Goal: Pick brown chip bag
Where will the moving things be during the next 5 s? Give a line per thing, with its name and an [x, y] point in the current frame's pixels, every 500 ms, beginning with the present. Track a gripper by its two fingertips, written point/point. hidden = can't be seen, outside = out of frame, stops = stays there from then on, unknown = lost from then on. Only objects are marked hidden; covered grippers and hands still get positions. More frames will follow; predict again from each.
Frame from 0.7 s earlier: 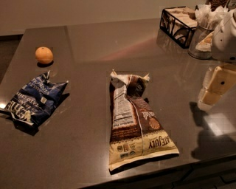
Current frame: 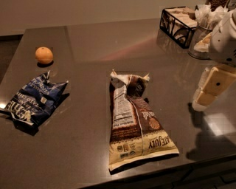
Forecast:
brown chip bag: [136, 123] [136, 123] [136, 123] [136, 123] [136, 123] [136, 123] [136, 123] [134, 122] [132, 114] [132, 100] [135, 80]
robot gripper: [197, 109]/[195, 48] [184, 115]/[187, 57] [171, 122]/[180, 65] [157, 130]/[170, 75] [138, 134]/[155, 83] [129, 134]/[146, 86] [123, 137]/[139, 93] [123, 136]/[135, 105] [127, 129]/[134, 113] [133, 116]/[136, 109] [141, 96]/[143, 90]

